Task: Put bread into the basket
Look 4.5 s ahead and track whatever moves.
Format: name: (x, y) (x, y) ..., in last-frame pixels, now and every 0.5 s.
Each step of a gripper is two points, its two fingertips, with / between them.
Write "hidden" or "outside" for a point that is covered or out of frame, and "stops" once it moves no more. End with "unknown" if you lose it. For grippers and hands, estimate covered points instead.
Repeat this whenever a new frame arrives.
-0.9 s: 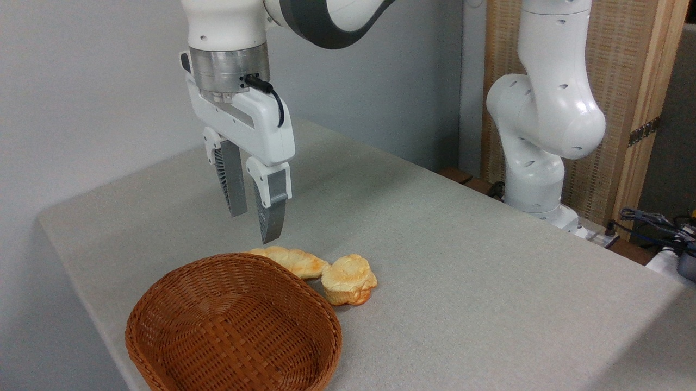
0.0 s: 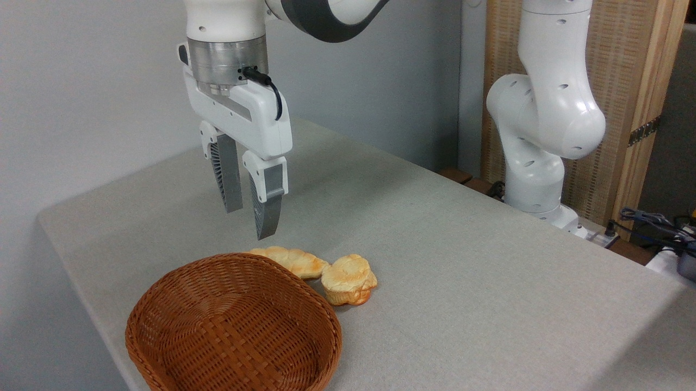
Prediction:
round golden bread roll: (349, 279) (349, 279) (349, 279) (349, 279) (348, 280) (348, 280) (342, 274) (316, 279) (277, 294) (238, 309)
robot gripper: (234, 211)/(265, 238) (273, 217)/(306, 242) (312, 239)/(344, 264) (331, 260)/(360, 284) (338, 271)/(364, 293) (336, 275)/(359, 295) (331, 269)/(349, 286) (307, 264)/(326, 282) (272, 261)/(294, 284) (237, 258)/(263, 286)

